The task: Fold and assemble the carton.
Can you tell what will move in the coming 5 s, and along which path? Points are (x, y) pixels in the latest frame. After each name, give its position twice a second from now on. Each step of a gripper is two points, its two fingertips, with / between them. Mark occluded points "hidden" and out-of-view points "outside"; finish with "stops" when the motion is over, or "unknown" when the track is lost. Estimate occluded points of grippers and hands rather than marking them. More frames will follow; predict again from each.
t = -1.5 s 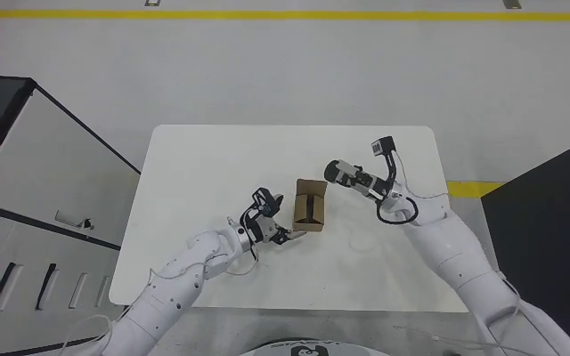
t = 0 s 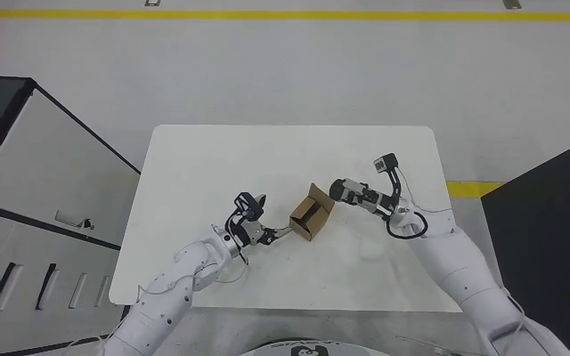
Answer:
robot's left gripper: (262, 195)/(292, 231) (288, 226)/(292, 232) (301, 223)/(301, 223) (299, 218)/(300, 218) stops
robot's right gripper: (343, 182)/(331, 189) (338, 185)/(326, 192) (336, 191)/(323, 199) (336, 189)/(329, 195) (331, 191)/(328, 193) (335, 183)/(345, 187) (333, 181)/(348, 186) (328, 188)/(355, 186) (330, 185)/(355, 183) (322, 189)/(334, 185) (319, 198)/(328, 193)

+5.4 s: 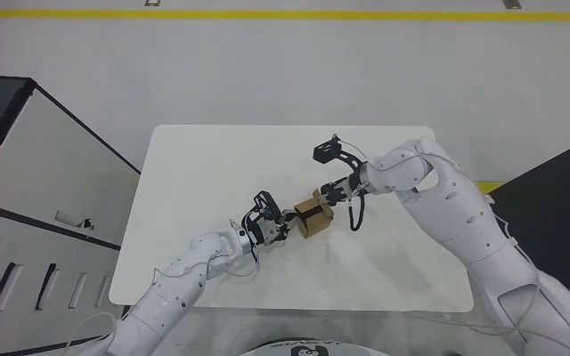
robot's left gripper: (298, 216)/(298, 216) (298, 216)/(298, 216) (298, 216)/(298, 216) (298, 216)/(298, 216) (298, 216)/(298, 216) (298, 216)/(298, 216) (288, 212)/(289, 212) (282, 211)/(282, 211) stops
robot's right gripper: (322, 200)/(323, 199) (318, 204)/(324, 200) (321, 206)/(327, 202) (326, 207)/(330, 205) (323, 209)/(324, 209) (318, 209)/(318, 208) (313, 210)/(314, 209) (309, 212)/(311, 210) (310, 211)/(311, 210) (310, 212)/(311, 211) (307, 214)/(317, 202)

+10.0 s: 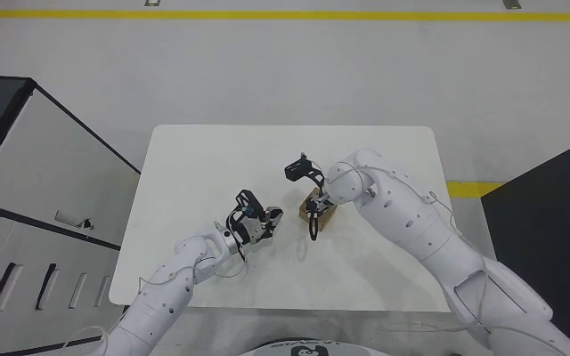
brown cardboard carton: (318, 208) (318, 208) (318, 208) (318, 208) (318, 208) (318, 208) (318, 208) (318, 208) (319, 205) (321, 196) (323, 190)
robot's left gripper: (283, 212)/(283, 212) (281, 204)/(293, 221) (272, 195)/(299, 234) (276, 198)/(305, 236) (284, 205)/(313, 243) (287, 203)/(321, 237) (291, 202)/(325, 234) (295, 199)/(330, 229) (297, 197)/(333, 227) (306, 193)/(329, 213) (306, 182)/(330, 210)
robot's right gripper: (311, 211)/(311, 211) (302, 206)/(322, 197) (310, 197)/(338, 190) (371, 173)/(360, 184) (392, 168)/(376, 185) (403, 167)/(383, 186) stops

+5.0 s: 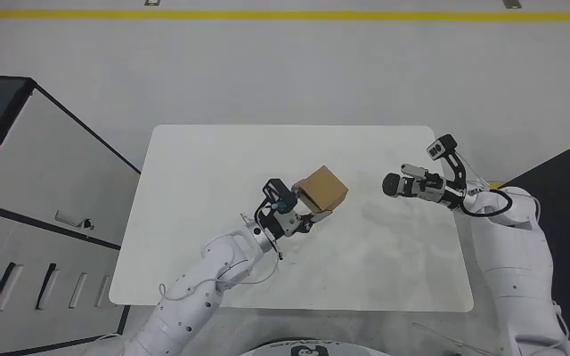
brown cardboard carton: (323, 190) (309, 174) (301, 162) (302, 156) (304, 151) (302, 167) (299, 177) (286, 150) (275, 121) (259, 114) (251, 121)
robot's left gripper: (306, 182)/(330, 210) (292, 157)/(318, 193) (285, 147)/(307, 193) (290, 115)/(304, 180) (290, 115)/(304, 180) (283, 148)/(304, 218) (283, 148)/(304, 218) (268, 118)/(291, 188) (261, 107)/(274, 164) (241, 100)/(230, 141) (246, 112)/(224, 140)

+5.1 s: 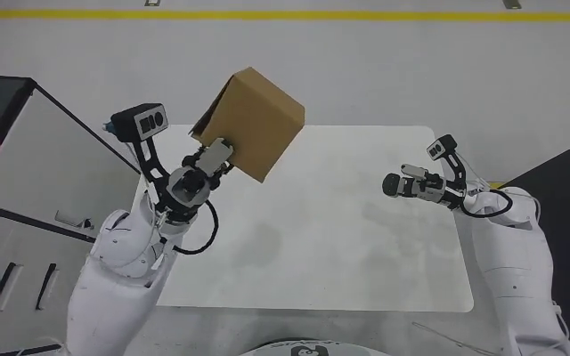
brown cardboard carton: (249, 123) (244, 127) (232, 125) (248, 134) (275, 151) (279, 135) (281, 123) (294, 142) (292, 142) (280, 128) (276, 131)
robot's left gripper: (253, 118)/(230, 141) (263, 137)/(209, 132) (256, 140)/(188, 127) (261, 139)/(221, 145) (268, 139)/(259, 172) (273, 124)/(288, 197) (261, 95)/(284, 173) (280, 107)/(295, 177) (280, 117)/(291, 171) (273, 129)/(273, 145) (270, 137)/(266, 133)

